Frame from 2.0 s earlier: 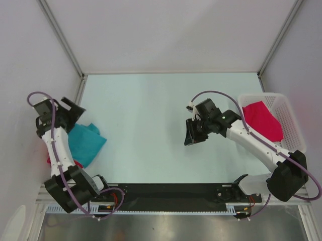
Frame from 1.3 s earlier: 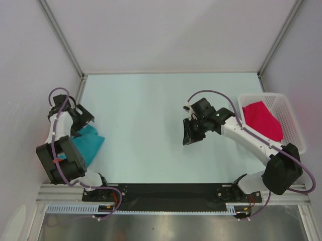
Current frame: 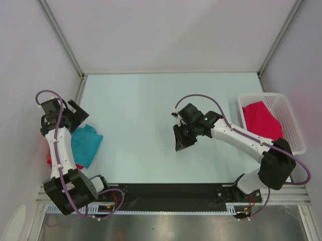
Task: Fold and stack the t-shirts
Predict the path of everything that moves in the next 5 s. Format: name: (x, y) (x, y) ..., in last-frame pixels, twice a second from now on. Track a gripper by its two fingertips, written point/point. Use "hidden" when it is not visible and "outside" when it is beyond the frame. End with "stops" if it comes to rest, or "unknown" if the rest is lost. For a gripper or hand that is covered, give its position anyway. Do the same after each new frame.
robot's left gripper: (74, 128)/(87, 115) (79, 138)/(90, 125) (76, 137)/(86, 123) (71, 138)/(80, 124) (84, 113)/(95, 102) (116, 107)/(130, 105) (103, 103)/(121, 104) (113, 99)/(133, 104) (119, 99)/(138, 107) (103, 102)/(121, 109) (98, 115)/(114, 122)
robot's right gripper: (176, 150)/(179, 149) (176, 151)/(179, 150) (176, 151)/(178, 150) (175, 150)/(177, 149) (174, 150)/(176, 149) (172, 149)/(175, 148) (171, 139)/(175, 138) (162, 140)/(166, 139) (164, 140)/(169, 139) (168, 141)/(172, 140) (179, 137)/(183, 136)

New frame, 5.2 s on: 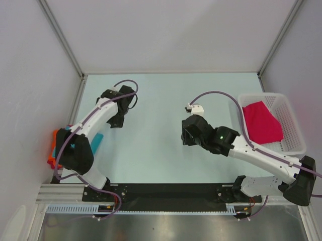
robot's left gripper: (93, 121)/(110, 126) (97, 128)/(113, 134) (112, 128)/(127, 137) (81, 80)/(95, 67) (111, 56)/(115, 38) (84, 69)/(94, 54) (103, 83)/(120, 73) (118, 78)/(138, 74) (90, 70)/(114, 67) (94, 76)/(109, 83) (98, 76)/(111, 83)
robot's right gripper: (182, 137)/(187, 136) (193, 134)/(198, 134) (196, 132)/(201, 132) (195, 133)/(199, 134) (194, 137)/(198, 137) (195, 137)/(199, 137) (192, 138)/(196, 138) (192, 140)/(195, 140) (186, 143)/(190, 143) stops

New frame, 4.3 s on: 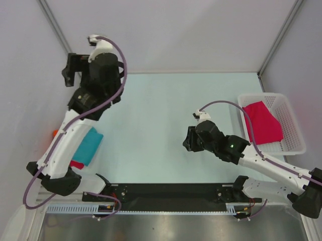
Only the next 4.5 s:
robot's left gripper: (67, 70)/(91, 70) (102, 79)/(114, 88) (95, 74)/(110, 80) (50, 49)/(78, 36) (51, 55)/(76, 34) (15, 47)/(15, 22) (60, 60)/(73, 48) (89, 88)/(111, 80) (104, 91)/(126, 87) (99, 89)/(120, 88)

